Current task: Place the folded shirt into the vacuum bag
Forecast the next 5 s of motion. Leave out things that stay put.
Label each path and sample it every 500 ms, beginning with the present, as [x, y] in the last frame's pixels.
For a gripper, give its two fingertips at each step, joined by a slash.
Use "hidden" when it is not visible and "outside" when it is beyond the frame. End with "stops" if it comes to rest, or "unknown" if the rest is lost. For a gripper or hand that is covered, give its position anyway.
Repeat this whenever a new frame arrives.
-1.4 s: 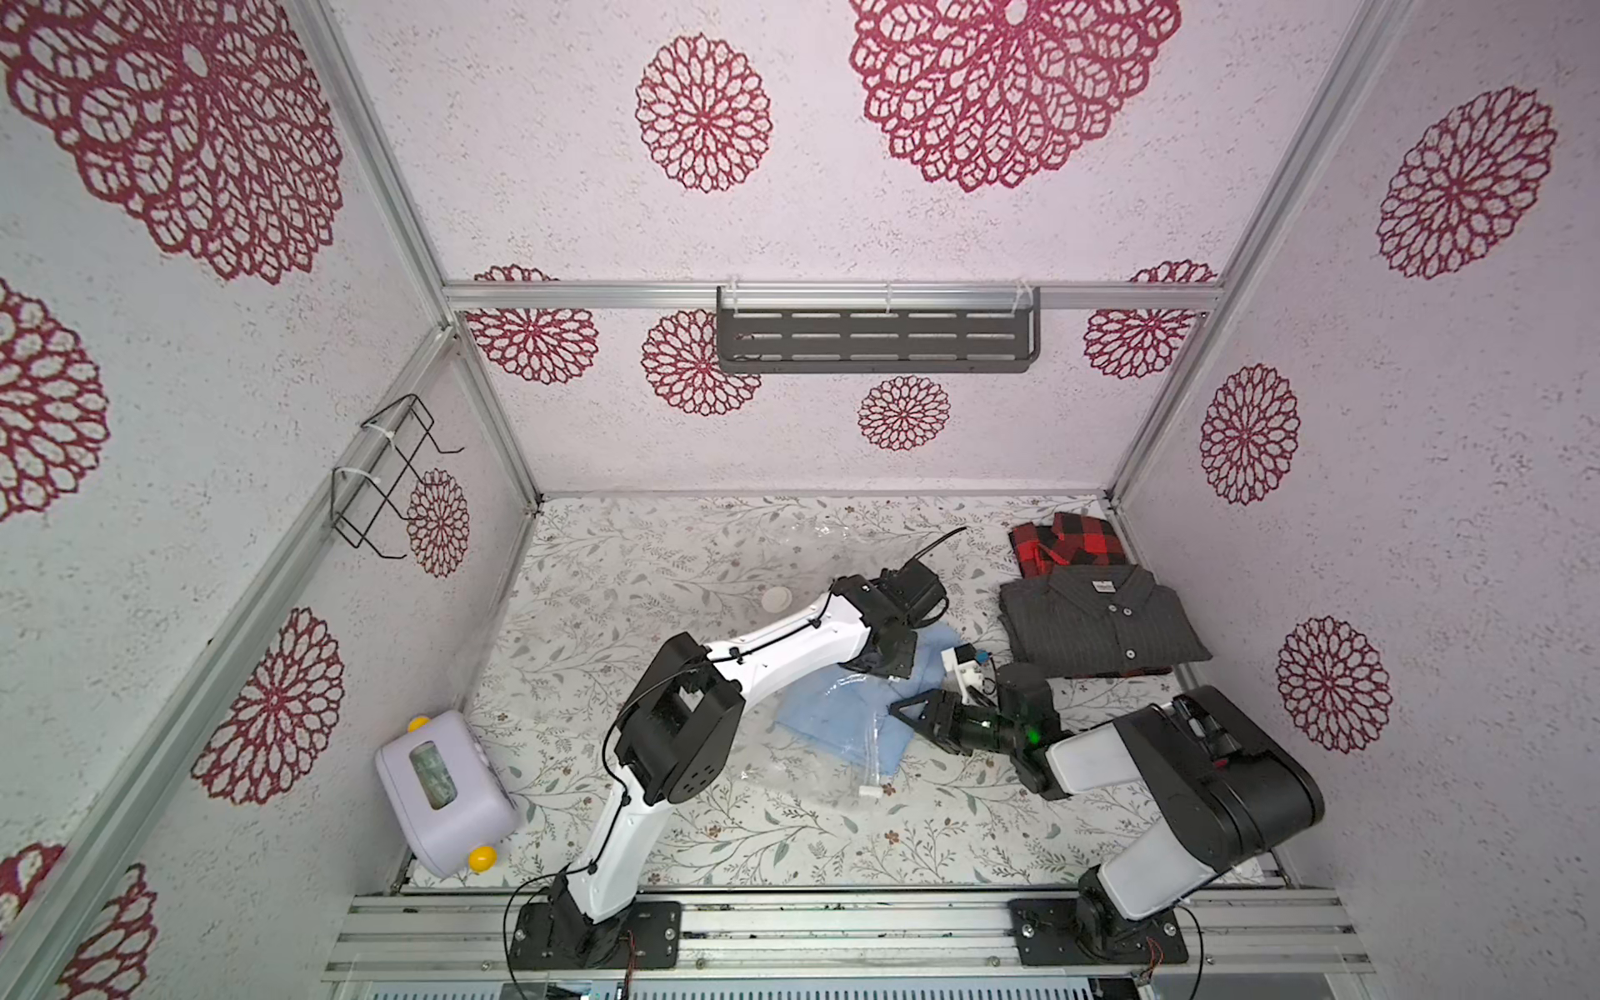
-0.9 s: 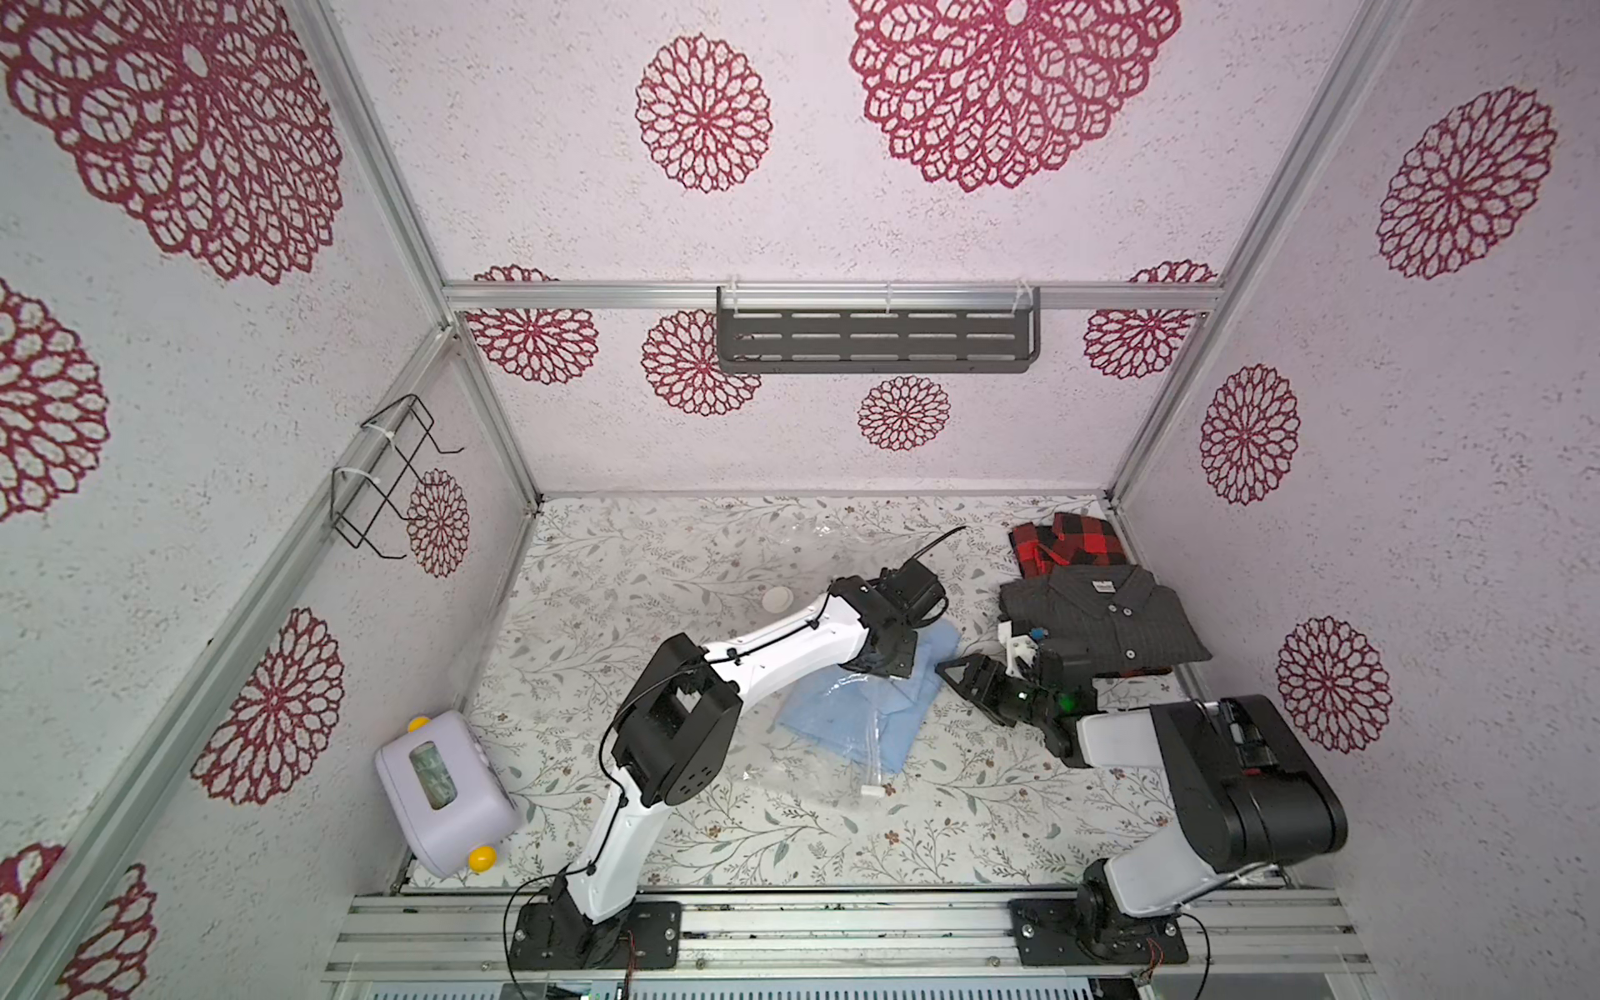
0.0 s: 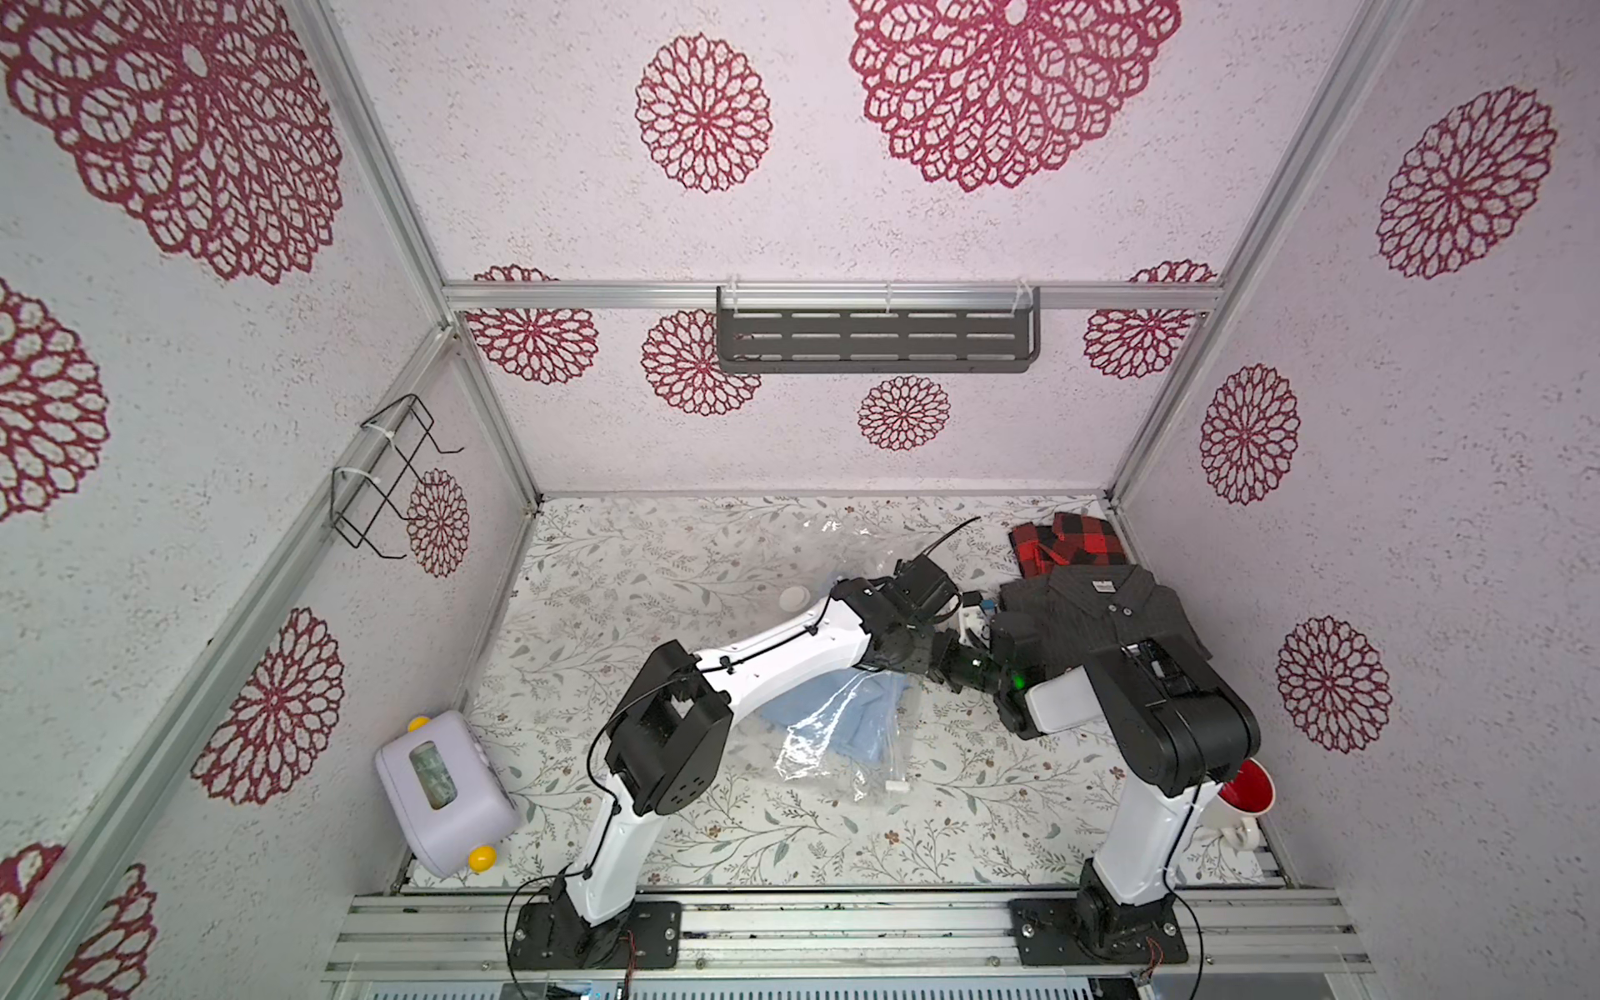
light blue folded shirt: [845, 697] [824, 673] [803, 649] [777, 628] [747, 619] [734, 624] [733, 630] [734, 640] [727, 649] [697, 632] [675, 616]
robot's left gripper: [904, 656]/[906, 656] [924, 637]/[926, 638] [939, 634]/[942, 635] [958, 627]/[960, 627] [951, 615]/[953, 615] [959, 622]/[961, 623] [958, 625]/[960, 626] [946, 626]/[948, 627] [968, 617]/[970, 619] [983, 627]/[985, 628] [989, 635]/[991, 636]
robot's right gripper: [898, 644]/[899, 645] [872, 630]/[873, 631] [844, 614]/[844, 615] [812, 602]/[813, 603] [791, 576]/[791, 577] [791, 620]/[803, 632] [776, 608]/[778, 610] [772, 628]/[772, 629] [778, 651]/[779, 652] [741, 615]/[742, 616] [721, 605]/[721, 606]

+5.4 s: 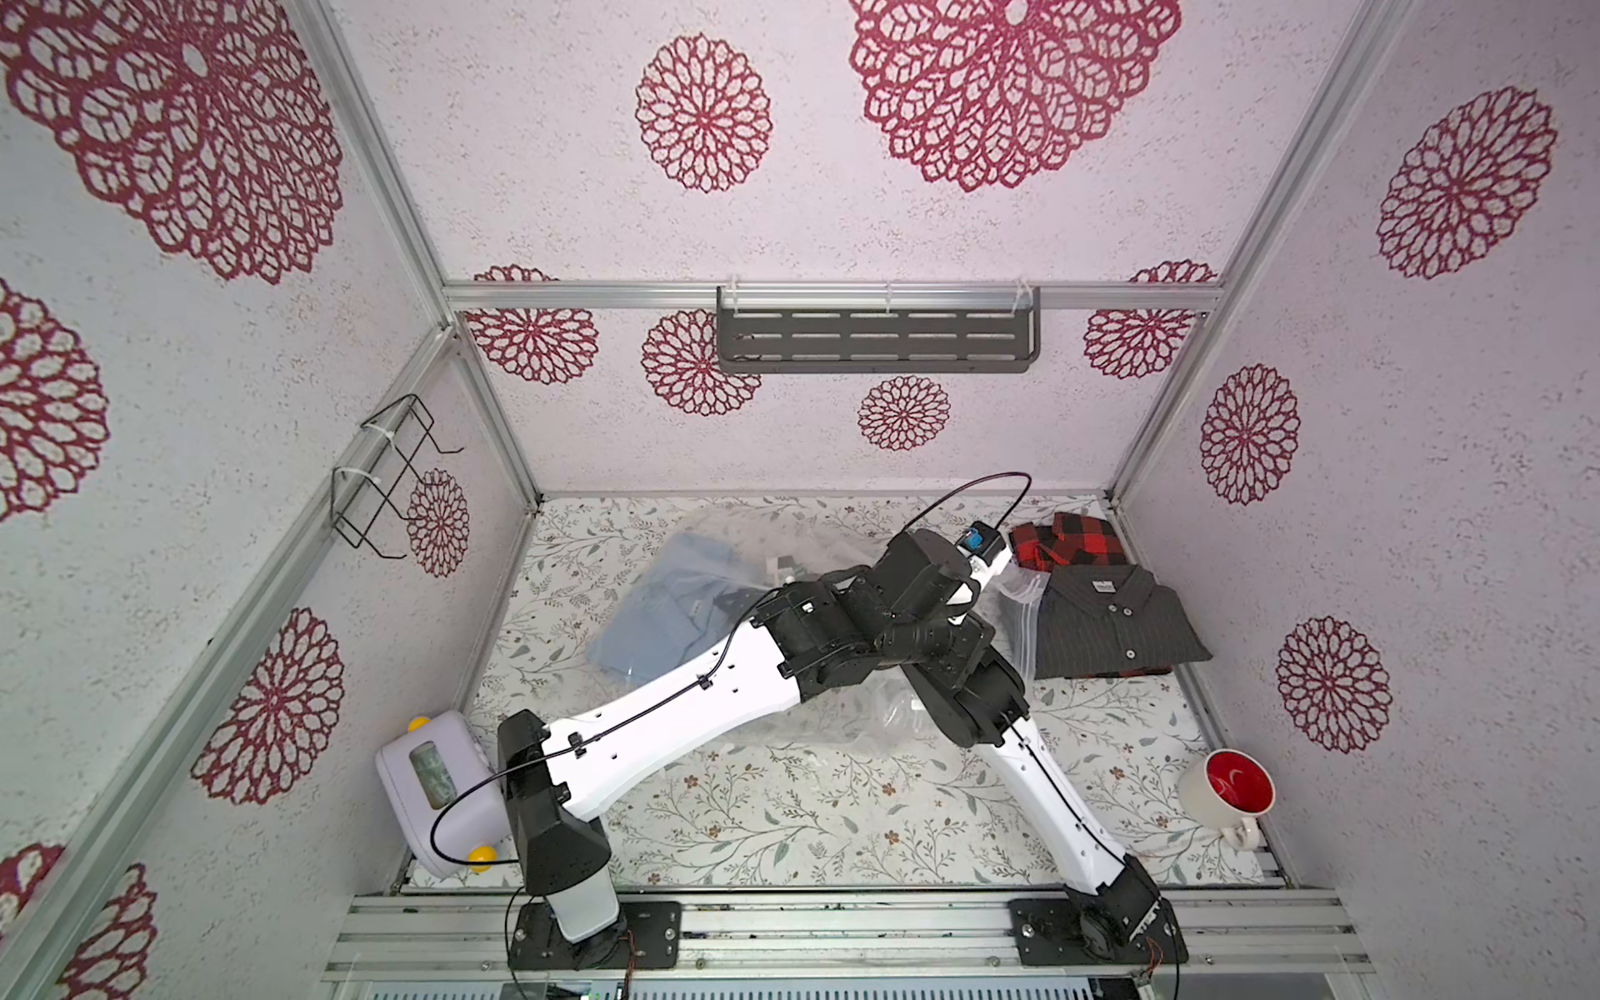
light blue folded shirt: [675, 610] [673, 610] [672, 610] [672, 610] [672, 610] [660, 607] [577, 615] stops
clear plastic vacuum bag: [795, 632] [793, 639] [789, 644] [784, 646] [780, 647] [768, 645] [700, 640] stops
robot's left gripper: [984, 634]/[986, 635] [958, 612]/[961, 613] [944, 620]/[946, 620] [924, 621]/[926, 622] [899, 622]/[901, 622] [865, 612]/[867, 612] [795, 593]/[797, 593] [851, 602]/[853, 602] [879, 637]/[880, 637] [877, 630]/[879, 629] [873, 616]/[875, 616]
robot's right gripper: [716, 599]/[720, 606] [776, 629]/[790, 647] [871, 670]/[890, 688] [962, 645]/[985, 663] [990, 662]/[1014, 684] [959, 680]/[961, 682] [879, 632]/[886, 638] [992, 595]/[1021, 613] [1004, 603]/[1045, 617] [984, 604]/[1034, 606] [995, 607]/[1039, 603]

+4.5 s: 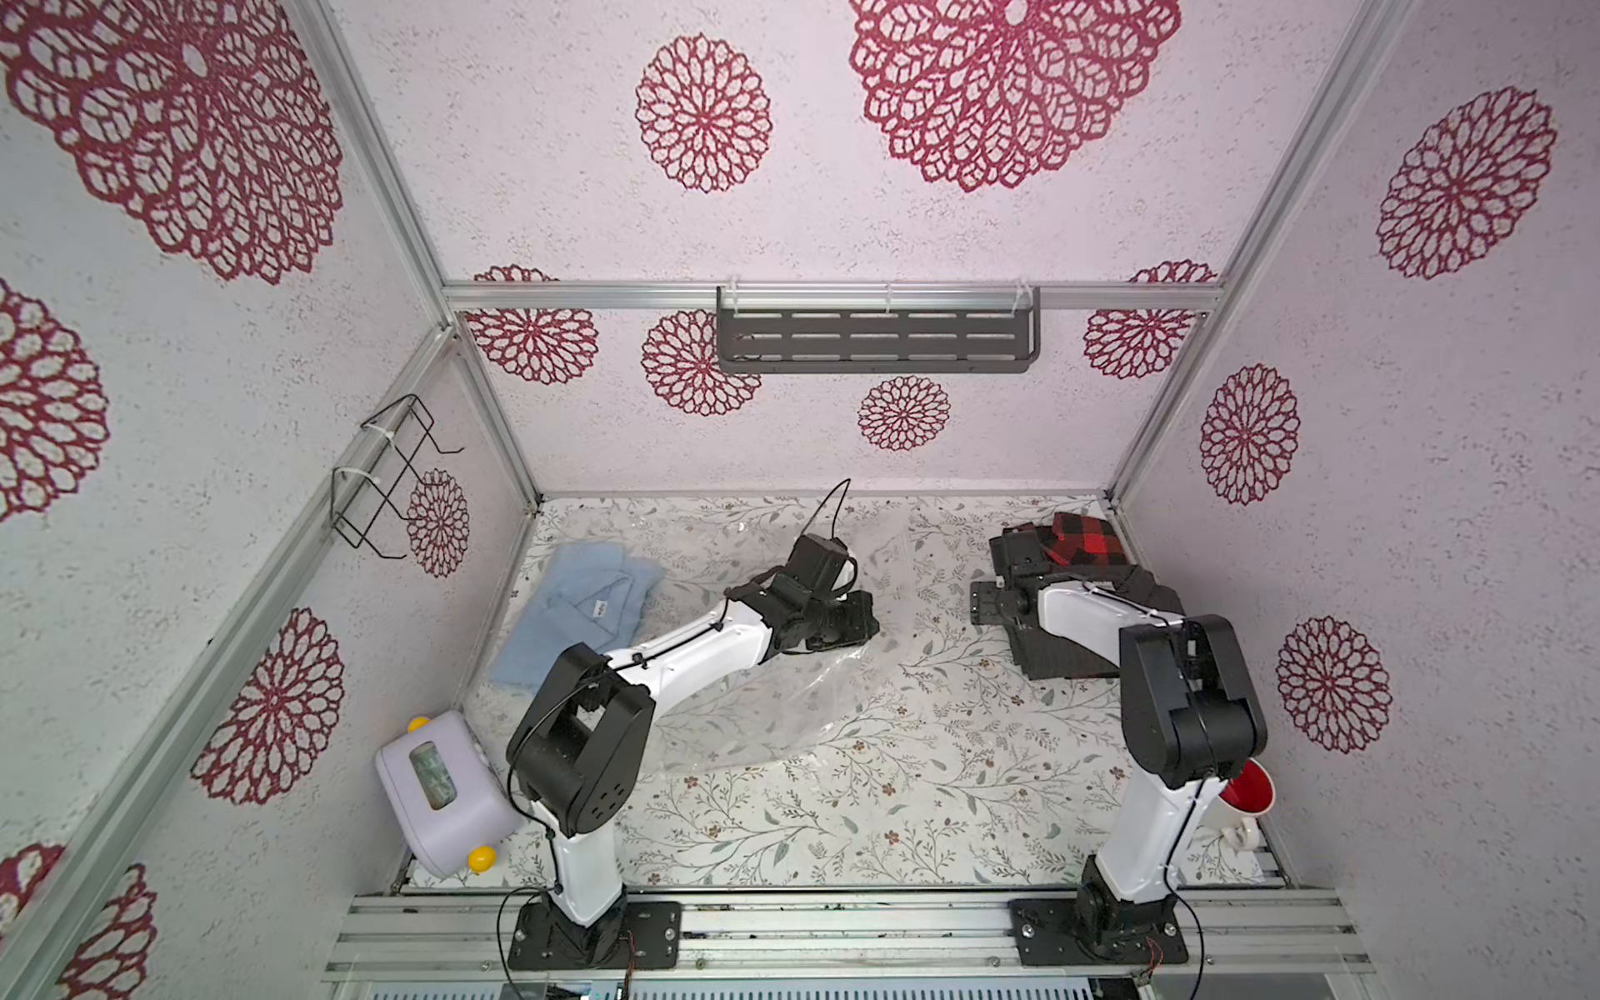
dark gray folded shirt: [1097, 623] [1099, 622] [1101, 621] [1103, 620] [1102, 621] [1100, 623] [1100, 623] [1100, 622] [1099, 617] [1084, 620] [1039, 637]
red and black plaid shirt: [1083, 587] [1083, 587] [1083, 587] [1083, 587] [1083, 587] [1083, 587] [1083, 587] [1083, 587] [1084, 582] [1075, 586] [1042, 601]
robot's right gripper: [984, 604]/[1034, 606] [995, 607]/[1039, 603] [1020, 607]/[1024, 607] [1050, 587]/[1053, 587] [1003, 613]/[1050, 615] [1038, 633]/[1086, 663] [1040, 665]/[1058, 700] [1038, 637]/[1048, 669] [1037, 658]/[1038, 660] [1037, 630]/[1038, 632] [959, 650]/[975, 674]

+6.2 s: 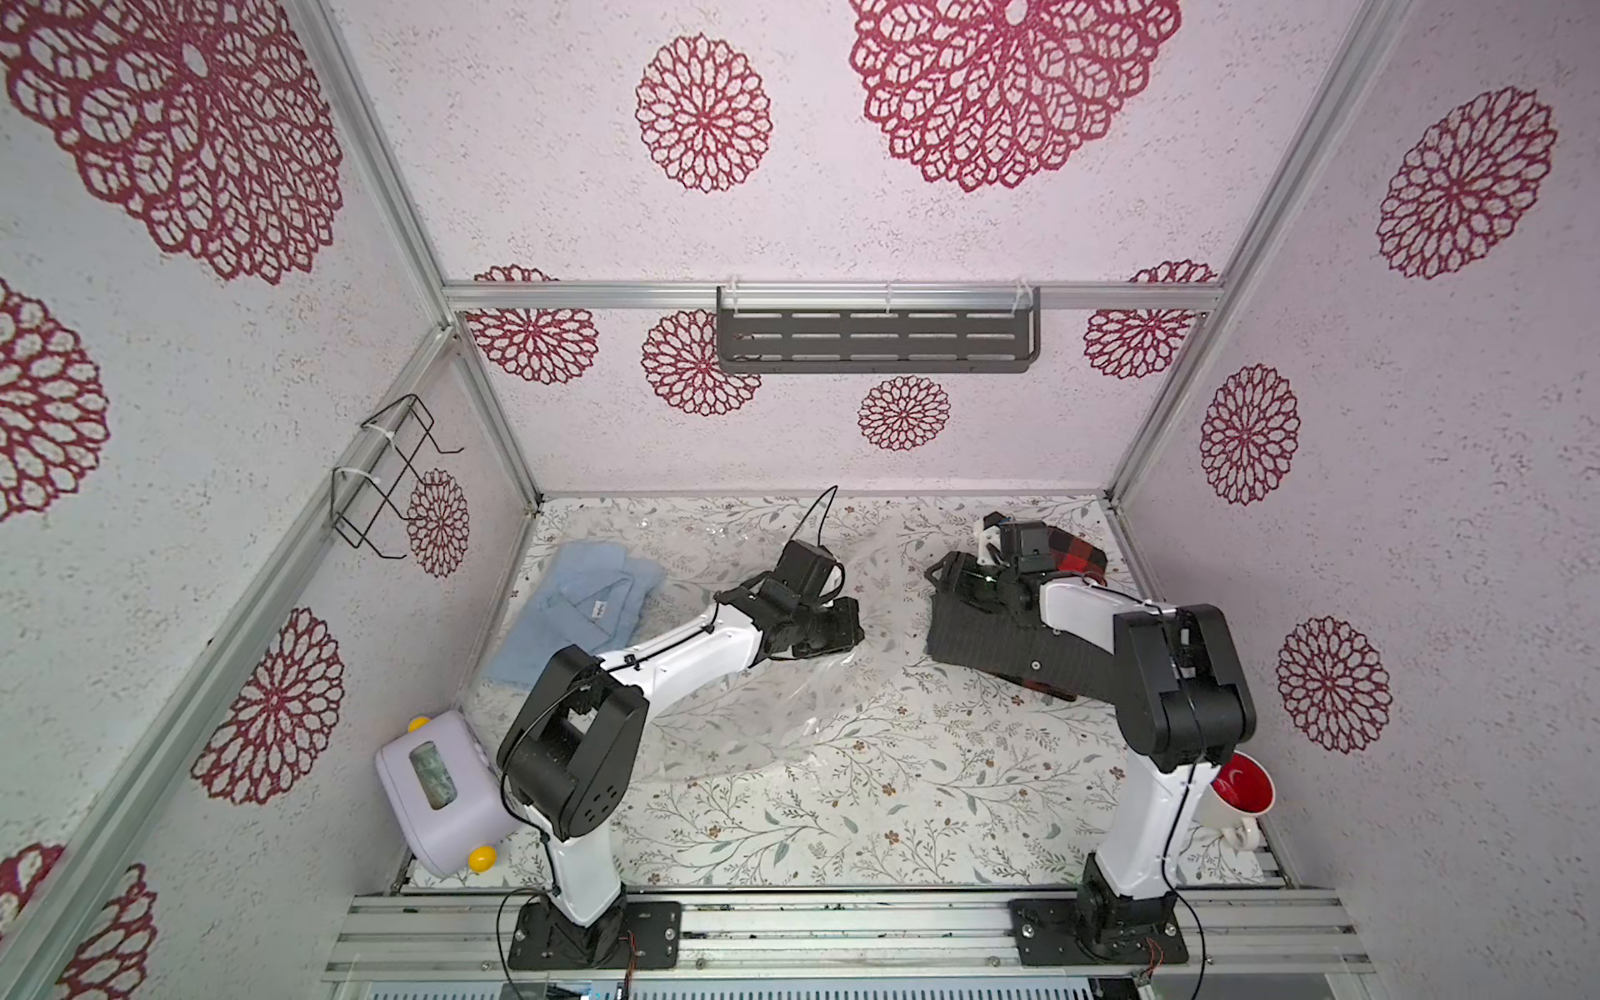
robot's left gripper: [860, 636]/[862, 636] [868, 640]/[869, 640] [864, 639]/[866, 639] [889, 633]/[890, 633] [889, 633]/[891, 632] [889, 643]/[891, 642] [888, 630]/[890, 630] [887, 613]/[889, 613] [884, 600]/[886, 600] [903, 632]/[905, 632] [907, 635]/[909, 635]
robot's right gripper: [929, 572]/[955, 585] [935, 569]/[966, 577] [935, 544]/[978, 535] [945, 585]/[987, 574] [946, 596]/[986, 579] [958, 590]/[960, 589] [969, 582]/[972, 582] [978, 548]/[981, 548] stops

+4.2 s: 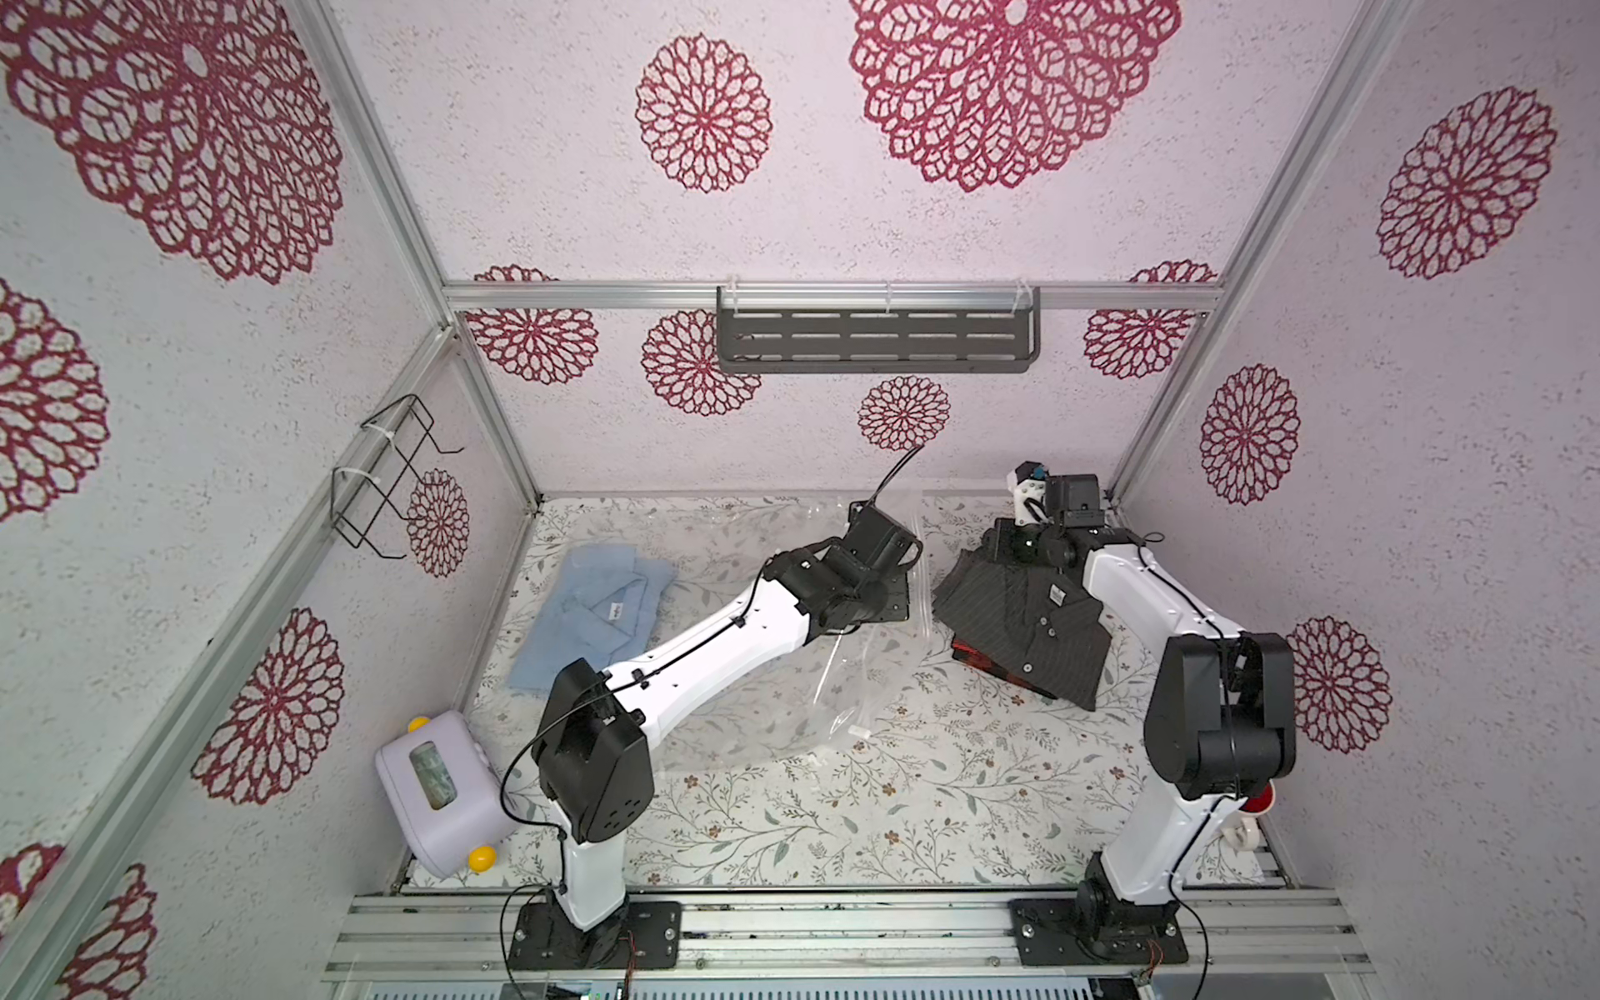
dark gray folded shirt: [1025, 620] [1021, 618] [1010, 615] [1000, 614] [996, 616] [991, 619] stops
robot's left gripper: [886, 597]/[888, 597] [906, 637]/[908, 637] [907, 623]/[908, 623] [905, 614]/[907, 613] [906, 634]/[908, 633] [910, 636]/[913, 635] [896, 614]/[921, 607] [763, 603]/[797, 589] [638, 666]/[667, 643] [624, 675]/[651, 651] [622, 672]/[647, 648]
robot's right gripper: [985, 538]/[989, 538] [993, 536]/[997, 536] [967, 539]/[970, 540] [944, 541]/[947, 542] [922, 555]/[942, 563] [945, 569]/[993, 580] [929, 659]/[965, 665] [899, 697]/[932, 709] [876, 699]/[901, 713] [881, 702]/[883, 703] [923, 705]/[924, 706]

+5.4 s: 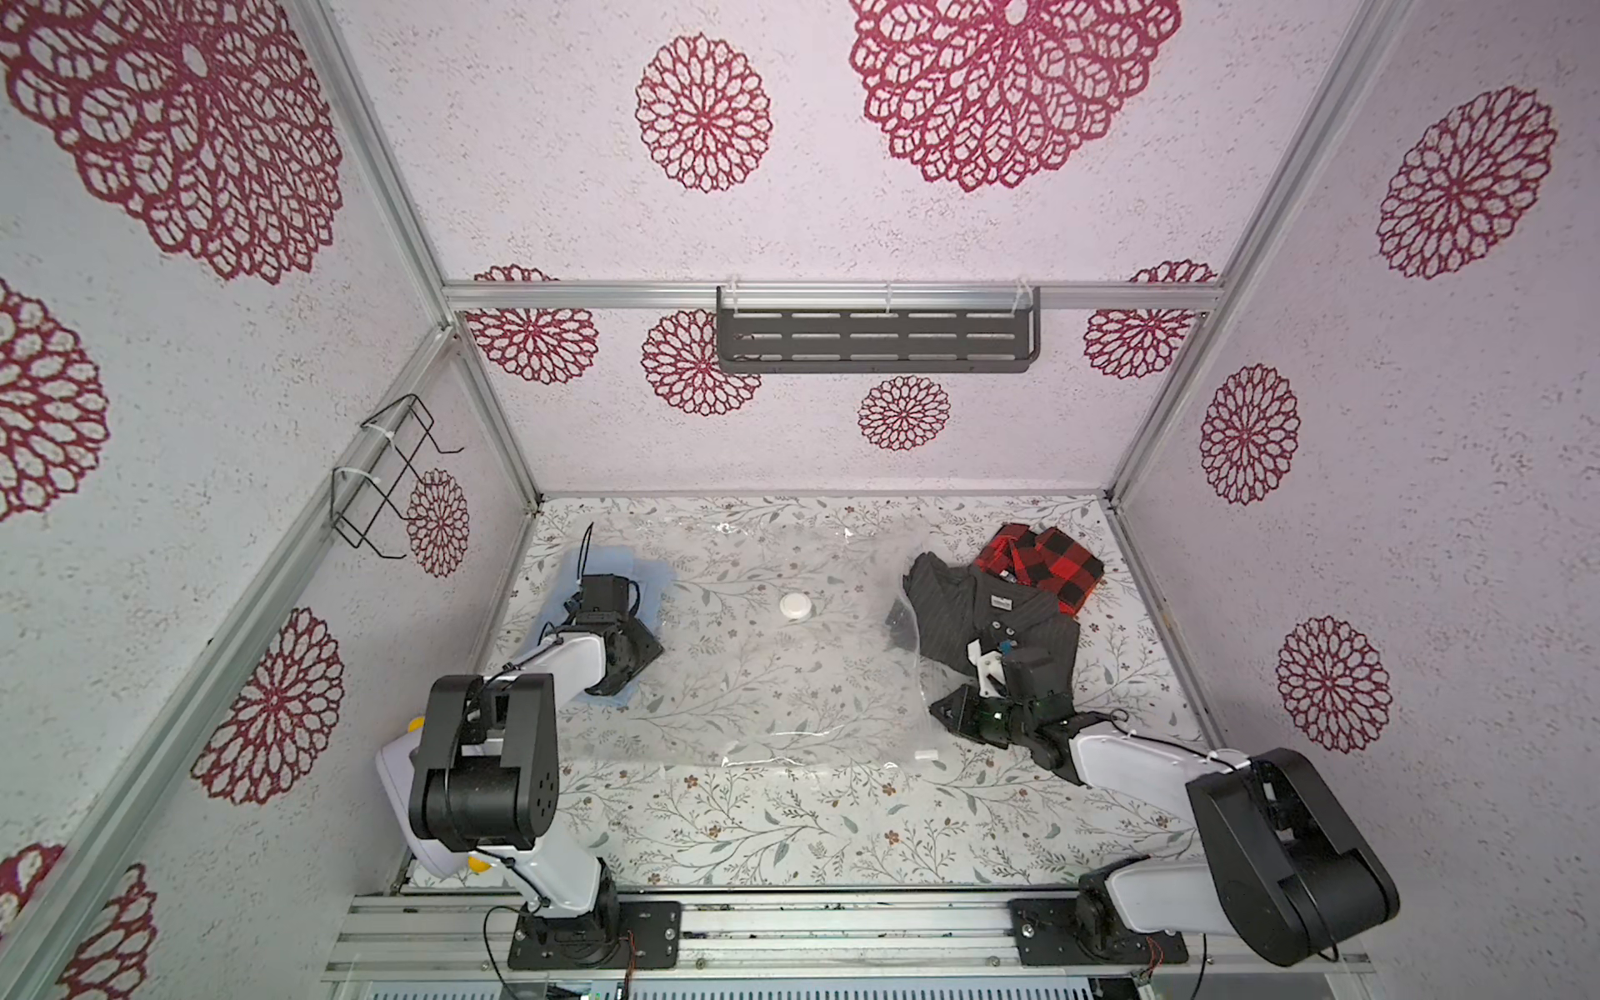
robot's left gripper: [626, 672]/[653, 648] [749, 598]/[790, 584] [862, 630]/[912, 635] [890, 632]/[927, 642] [890, 634]/[945, 651] [901, 643]/[920, 650] stops
robot's right gripper: [932, 709]/[937, 711] [967, 683]/[987, 693] [1049, 654]/[1079, 688] [1059, 665]/[1086, 707] [1061, 660]/[1088, 702] [1052, 660]/[1074, 696] [1033, 656]/[1051, 687] [1035, 660]/[1038, 663] [1021, 632]/[1024, 635] [1025, 602]/[1027, 606] [979, 625]/[980, 627]

